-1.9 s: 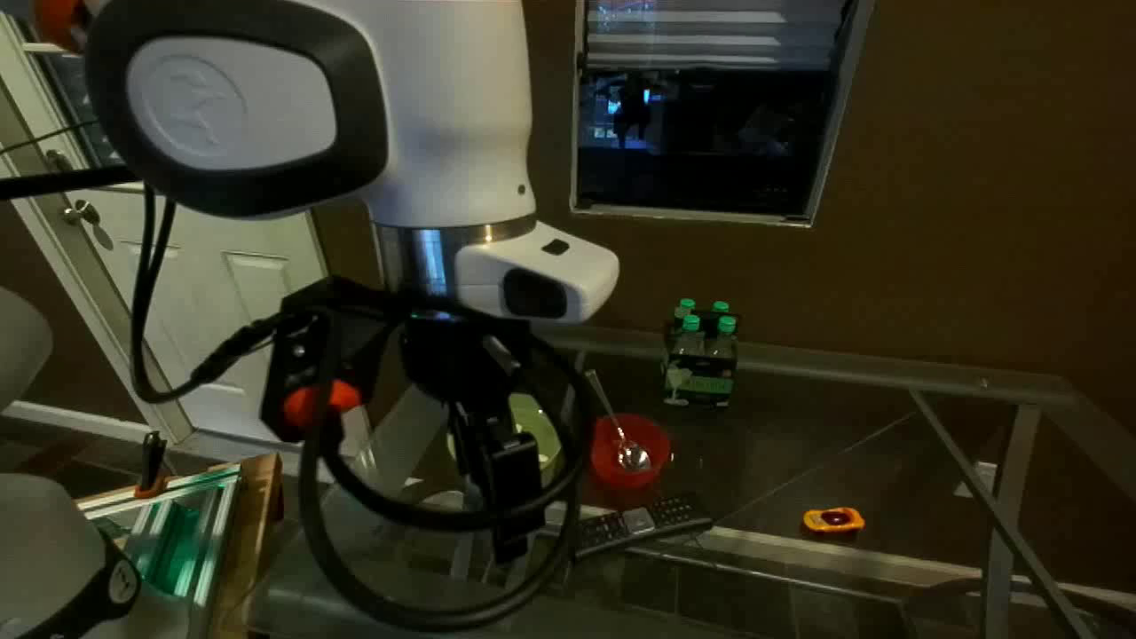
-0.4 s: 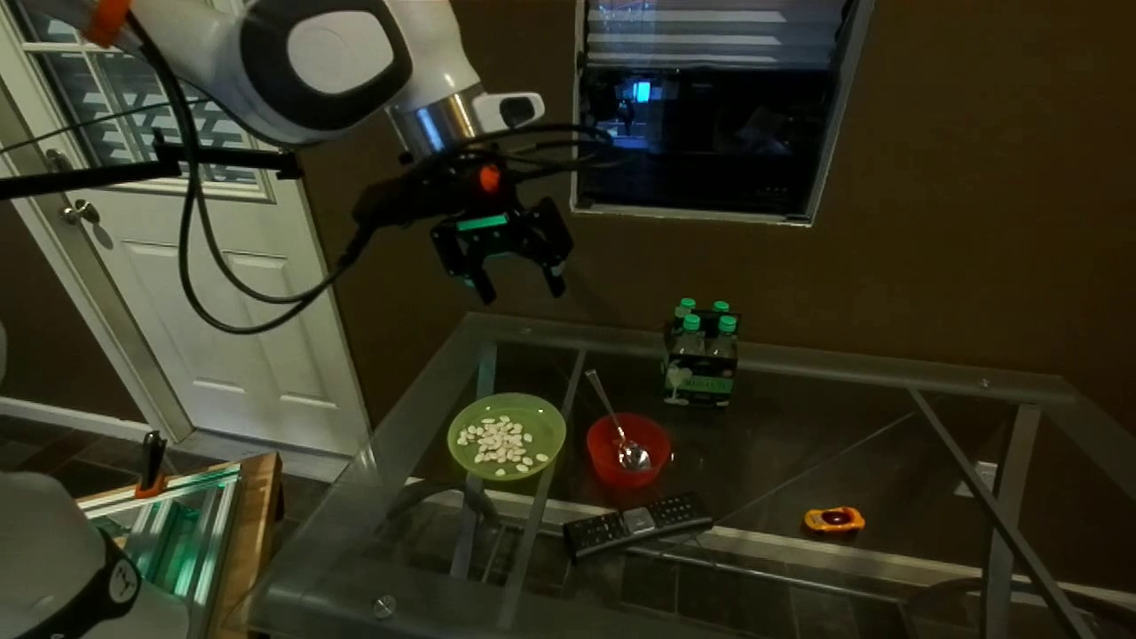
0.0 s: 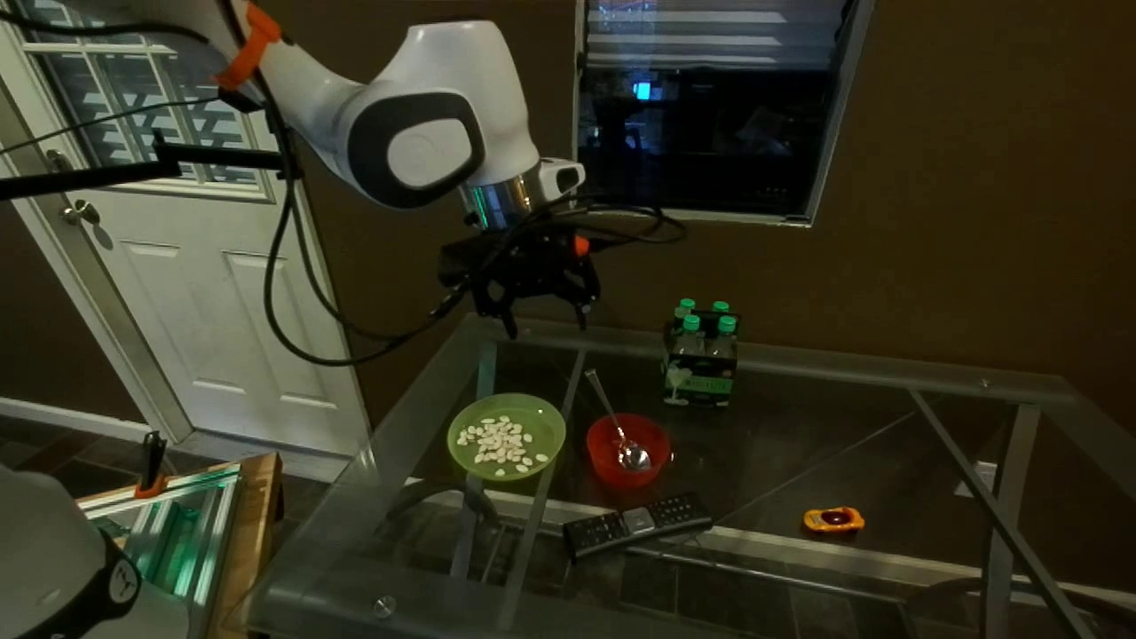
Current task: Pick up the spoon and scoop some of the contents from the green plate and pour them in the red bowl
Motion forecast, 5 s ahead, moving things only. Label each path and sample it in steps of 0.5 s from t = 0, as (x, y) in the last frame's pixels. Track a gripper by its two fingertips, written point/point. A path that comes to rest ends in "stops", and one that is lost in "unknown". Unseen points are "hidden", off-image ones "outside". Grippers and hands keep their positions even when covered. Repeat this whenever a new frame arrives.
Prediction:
gripper: (584, 326)/(520, 335) (584, 342)/(522, 351) (595, 326)/(536, 346) (605, 320)/(553, 350) (608, 362)/(558, 387) (621, 382)/(578, 403) (623, 395)/(595, 409) (621, 404)/(599, 414) (619, 409)/(609, 414) (617, 413)/(612, 415) (626, 400)/(621, 402)

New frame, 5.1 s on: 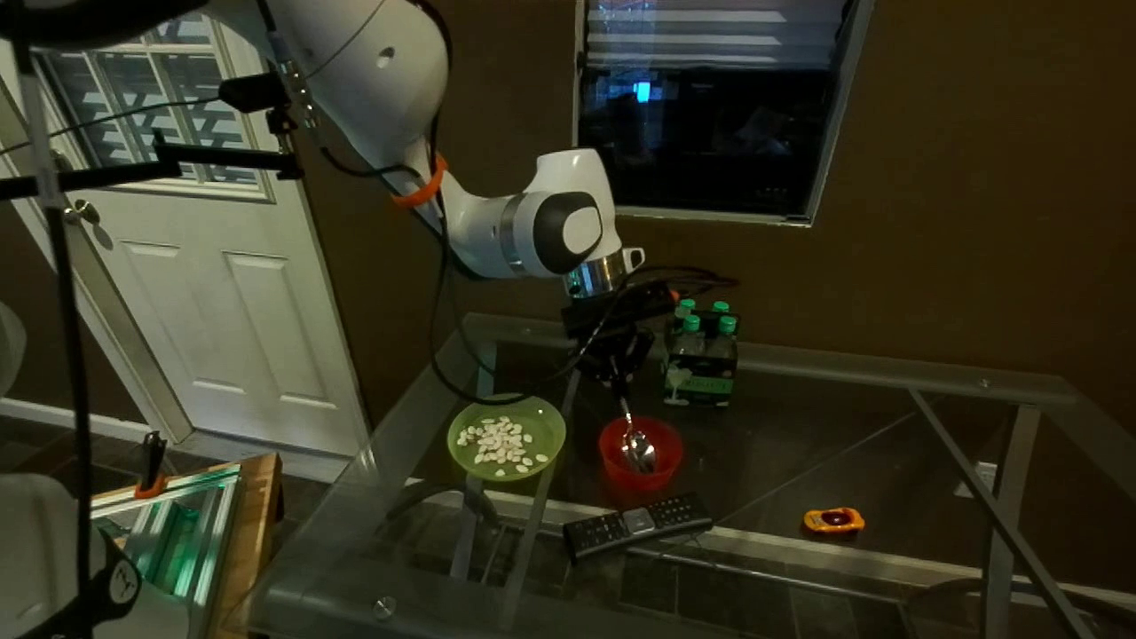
metal spoon: (630, 424) (592, 380) (555, 365) (518, 358) (508, 361) (502, 367) (496, 373) (494, 379) (502, 389) (512, 404) (519, 416)
gripper: (627, 395)/(621, 397) (600, 349)/(594, 350) (526, 312)/(520, 312) (521, 323)/(515, 323) (507, 338)/(502, 339) (509, 341)/(504, 341) (504, 342)/(498, 342) (502, 352)/(497, 352) (510, 366)/(505, 366) (521, 380)/(515, 380) (531, 394)/(525, 393)

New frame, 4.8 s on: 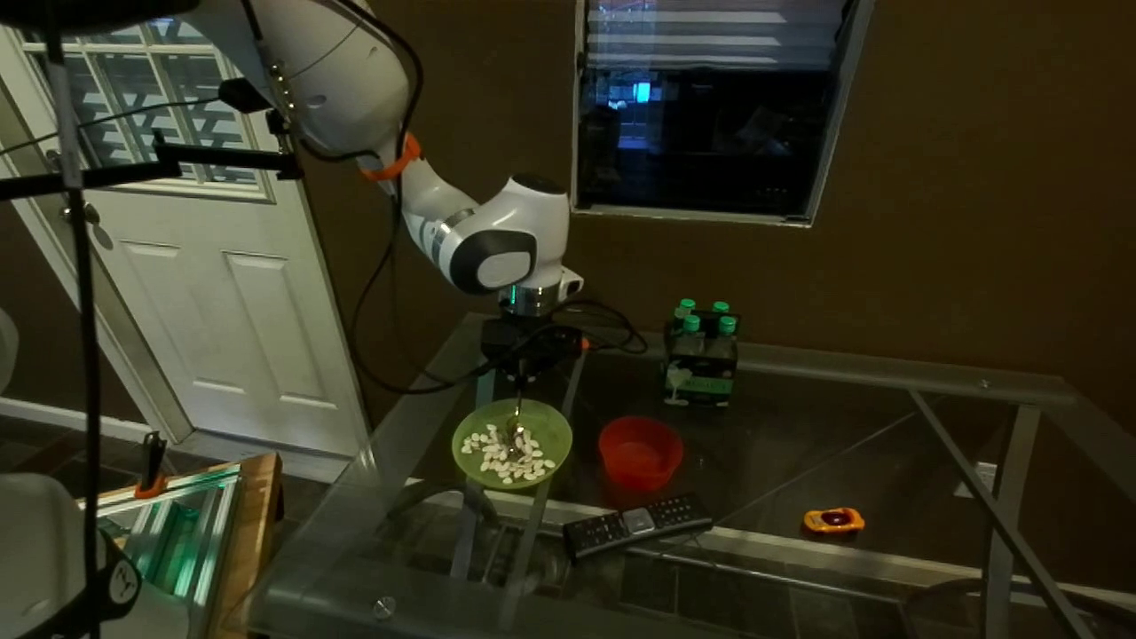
metal spoon: (518, 414) (521, 419) (523, 424) (526, 429) (530, 434) (534, 437) (534, 439) (533, 441) stops
gripper: (526, 389)/(521, 388) (535, 398)/(530, 398) (535, 405)/(530, 405) (538, 407)/(532, 407) (545, 412)/(540, 412) (550, 415)/(545, 415) stops

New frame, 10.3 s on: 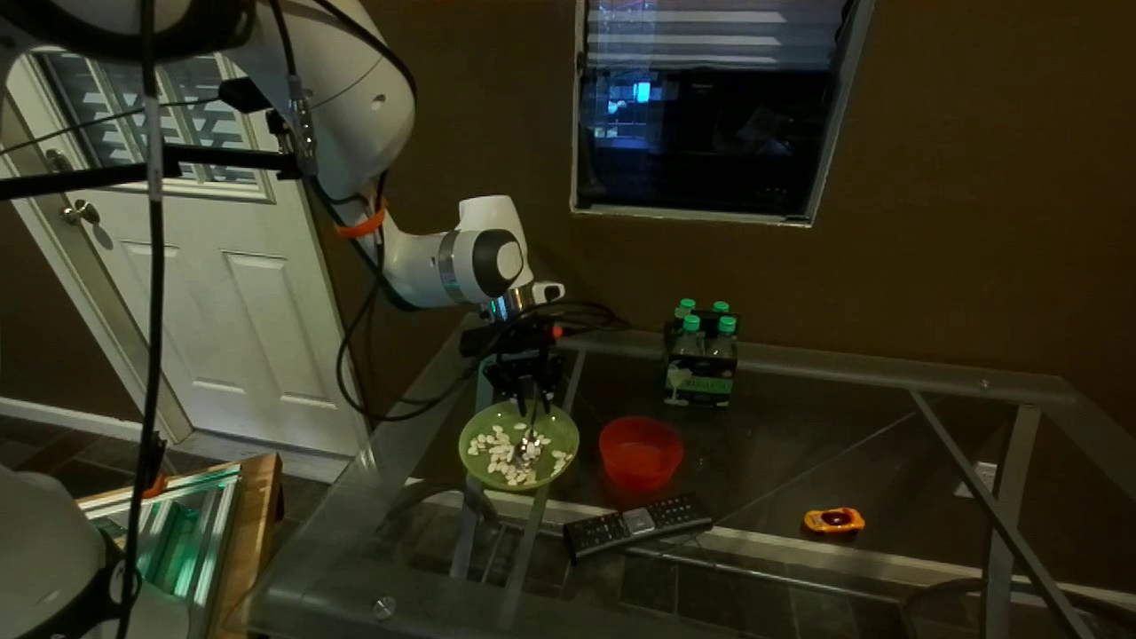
metal spoon: (531, 428) (531, 428) (531, 428) (532, 428) (535, 427) (539, 426) (550, 420) (572, 406) (594, 391) (604, 385) (610, 403)
spoonful of white seeds: (531, 451) (531, 451) (531, 451) (532, 451) (536, 449) (540, 448) (552, 441) (575, 427) (598, 412) (609, 406) (611, 425)
gripper: (550, 409)/(529, 412) (557, 412)/(529, 416) (545, 414)/(525, 417) (545, 420)/(530, 422) (546, 421)/(539, 422) (547, 421)/(542, 421) (541, 422)/(536, 422) (554, 409)/(549, 409) (598, 380)/(593, 381) (604, 366)/(599, 366) (610, 384)/(605, 385)

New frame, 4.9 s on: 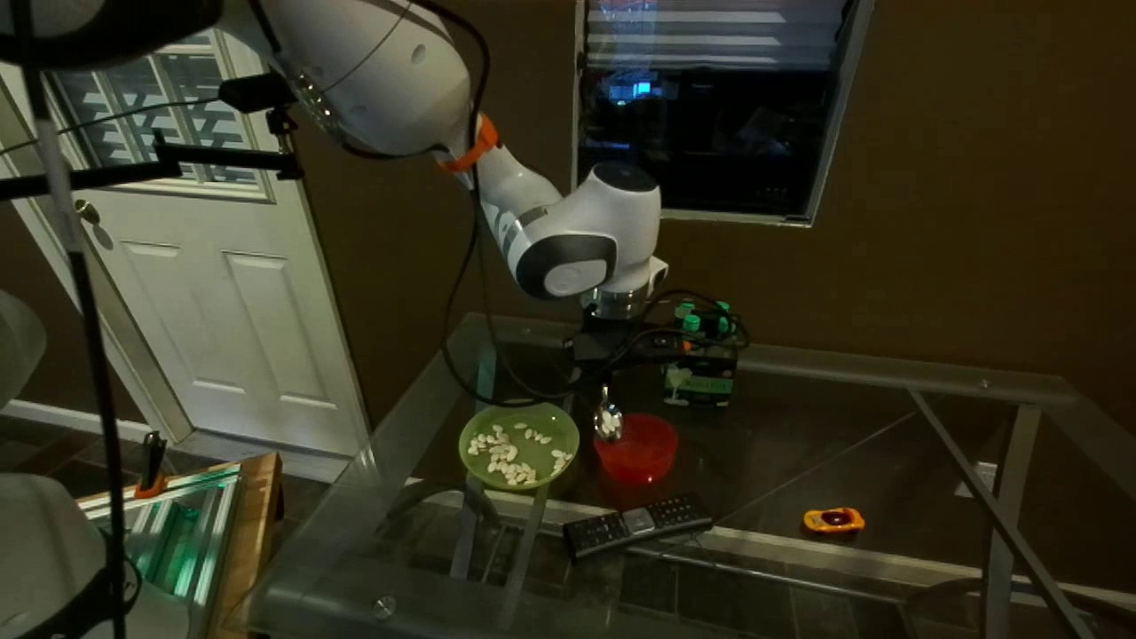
metal spoon: (607, 403) (625, 406) (630, 404) (634, 402) (629, 394) (591, 359) (556, 359) (528, 380) (520, 403) (526, 419) (527, 420)
spoonful of white seeds: (609, 424) (627, 433) (635, 443) (642, 453) stops
gripper: (608, 382)/(603, 382) (629, 387)/(623, 387) (641, 369)/(636, 369) (644, 357)/(639, 357) (636, 363)/(631, 363) (584, 330)/(579, 331) (531, 306)/(526, 307) (511, 348)/(506, 349) (520, 389)/(515, 390) (527, 406)/(522, 407) (527, 410)/(522, 411)

